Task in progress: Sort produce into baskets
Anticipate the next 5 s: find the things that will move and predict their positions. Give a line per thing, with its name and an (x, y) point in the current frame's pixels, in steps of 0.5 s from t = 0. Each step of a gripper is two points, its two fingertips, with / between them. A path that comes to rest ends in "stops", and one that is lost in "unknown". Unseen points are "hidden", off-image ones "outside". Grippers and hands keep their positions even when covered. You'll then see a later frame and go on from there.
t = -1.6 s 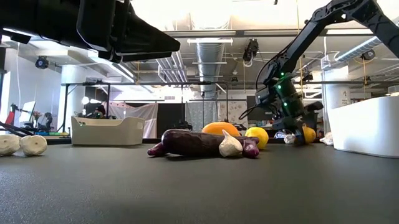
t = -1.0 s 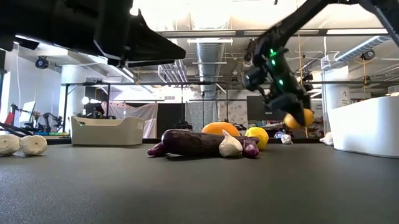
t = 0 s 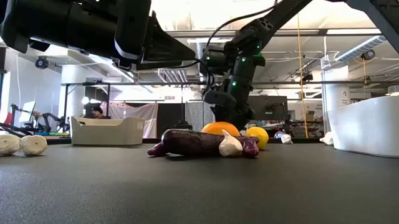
orange mango: (229, 129) (206, 131) (192, 132) (193, 132) (193, 132) (193, 132) hidden (183, 129) (135, 90) (110, 105) (102, 118)
left gripper: (195, 55)/(183, 63) (195, 55)/(183, 63) (194, 59)/(182, 65) (188, 76)/(177, 78) (195, 105)/(180, 107) (203, 121)/(181, 122) (209, 134)/(190, 133) (194, 134)/(178, 133) (143, 90)/(123, 88) (120, 107)/(102, 103) (115, 119)/(98, 112)
right gripper: (229, 134)/(224, 129) (205, 127)/(194, 119) (194, 108)/(182, 93) (224, 85)/(220, 71) (248, 116)/(241, 102) (267, 136)/(258, 120) (280, 140)/(270, 127) (259, 119)/(255, 113) (241, 108)/(239, 104) (253, 153)/(247, 140) (264, 160)/(248, 148)

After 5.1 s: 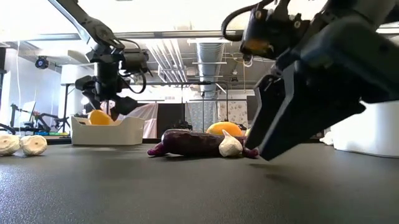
orange mango: (100, 120) (93, 128) stops
orange mango: (224, 133) (224, 133) (224, 133) (224, 133) (226, 133) (221, 132) (157, 106) (115, 105) (108, 118) hidden hidden
left gripper: (114, 121)/(98, 112) (161, 99)/(144, 98) (213, 99)/(191, 104) (229, 118)/(206, 122) (244, 129)/(220, 132) (235, 132)/(216, 132) (169, 108)/(149, 103) (126, 110)/(106, 102) (121, 115)/(105, 108) (156, 87)/(140, 88) (183, 110)/(168, 112)
right gripper: (266, 159)/(248, 148) (270, 123)/(257, 112) (268, 115)/(258, 103) (262, 116)/(254, 103) (256, 115)/(250, 101) (257, 117)/(250, 102) (250, 113)/(245, 99) (242, 109)/(238, 96) (249, 115)/(243, 100) (245, 108)/(247, 100) (274, 131)/(262, 114)

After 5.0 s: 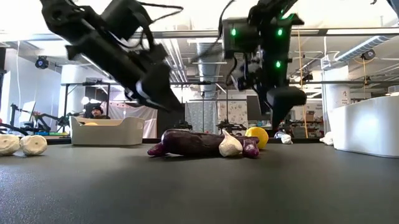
yellow lemon: (256, 138) (257, 138) (258, 138) (260, 138) (262, 138) (248, 117) (202, 95) (125, 104) (116, 116) hidden hidden
left gripper: (183, 110)/(168, 112) (216, 121)/(203, 121) (250, 132)/(238, 131) (264, 140)/(254, 135) (266, 144)/(257, 137) (249, 123)/(241, 115) (204, 101)/(194, 94) (128, 107)/(114, 103) (124, 110)/(111, 109) (143, 59)/(138, 72) (148, 58)/(147, 74)
right gripper: (274, 131)/(262, 114) (275, 139)/(264, 124) (276, 147)/(266, 133) (276, 149)/(268, 136) (276, 147)/(270, 134) (286, 132)/(279, 123) (298, 112)/(288, 109) (297, 92)/(284, 93) (292, 85)/(277, 88) (291, 78)/(278, 82) (248, 93)/(240, 94)

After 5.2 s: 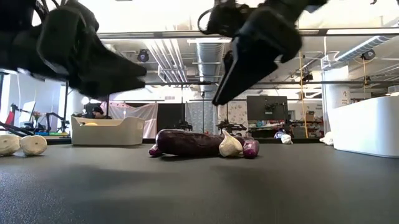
white garlic bulb: (231, 146) (231, 146) (231, 146) (231, 146) (231, 146) (231, 146) (259, 120) (295, 88) (316, 68) hidden hidden
left gripper: (147, 71)/(145, 85) (158, 78)/(153, 89) (170, 85)/(161, 93) (179, 94)/(167, 100) (181, 107)/(168, 111) (196, 121)/(184, 123) (199, 122)/(187, 125) (200, 121)/(188, 123) (201, 118)/(190, 120) (204, 108)/(192, 111) (206, 93)/(195, 96)
right gripper: (220, 105)/(214, 103) (227, 111)/(219, 110) (234, 117)/(223, 116) (240, 131)/(229, 127) (245, 154)/(236, 144) (235, 151)/(231, 143) (260, 125)/(259, 117) (295, 95)/(295, 87) (345, 94)/(348, 86) (370, 119)/(382, 113) (387, 87)/(393, 81)

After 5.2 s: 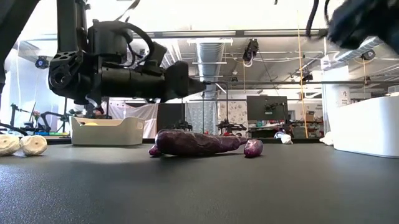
white garlic bulb: hidden hidden hidden hidden hidden hidden hidden (373, 63) (383, 88) hidden hidden
left gripper: (206, 86)/(196, 90) (214, 83)/(204, 86) (221, 80)/(211, 83) (222, 83)/(212, 86) (222, 86)/(212, 89) stops
right gripper: (398, 62)/(398, 56) outside outside outside outside outside outside (358, 74)/(382, 57) (366, 102)/(389, 91) (357, 109)/(382, 102) outside

